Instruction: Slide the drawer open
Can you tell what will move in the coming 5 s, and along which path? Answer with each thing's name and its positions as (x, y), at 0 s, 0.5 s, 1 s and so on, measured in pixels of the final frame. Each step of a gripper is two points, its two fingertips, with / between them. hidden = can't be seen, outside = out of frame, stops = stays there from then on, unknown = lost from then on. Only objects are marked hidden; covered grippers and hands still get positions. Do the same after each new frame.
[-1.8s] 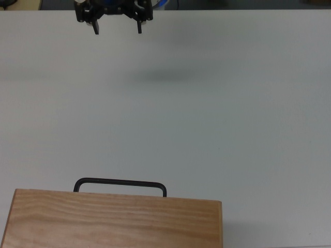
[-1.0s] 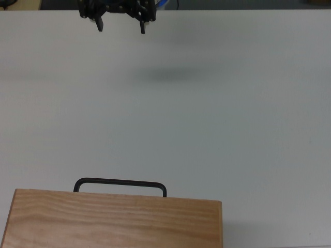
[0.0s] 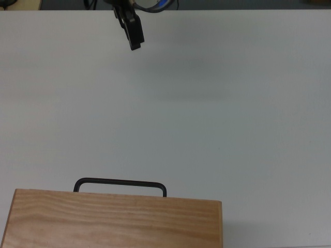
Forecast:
wooden drawer with black handle: (117, 246) (117, 246) (117, 246) (117, 246) (117, 246) (117, 246) (117, 245) (117, 239) (119, 223) (122, 202) (124, 185)
gripper: (122, 19)/(135, 48) (143, 68)/(143, 94) (148, 135)/(144, 155) (142, 165)/(135, 176) (133, 176)/(123, 183) (131, 182)/(125, 187) (130, 188)/(128, 190) (129, 180)/(127, 182) (131, 159)/(130, 161) (130, 141)/(129, 143) (130, 127)/(128, 129)

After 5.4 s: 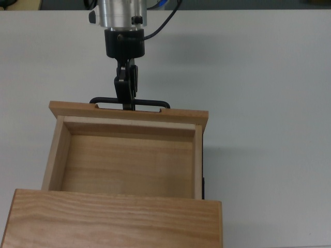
wooden drawer with black handle: (125, 175) (126, 168) (128, 154) (130, 142) stops
gripper: (131, 115)/(129, 118) (131, 99)/(130, 102) (130, 88)/(129, 91) (130, 70)/(130, 74) (130, 47)/(128, 58) (125, 17)/(130, 41) (118, 12)/(145, 30) (110, 18)/(146, 25) (101, 25)/(139, 30) (100, 28)/(138, 30) (93, 8)/(134, 10)

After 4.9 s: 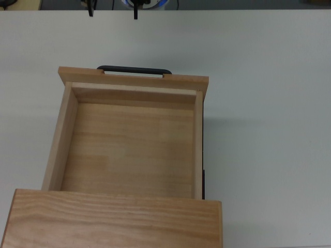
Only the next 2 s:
gripper: (94, 15)/(134, 17) (94, 7)/(135, 9) (97, 7)/(138, 8) (98, 10)/(139, 11) (99, 10)/(139, 11)

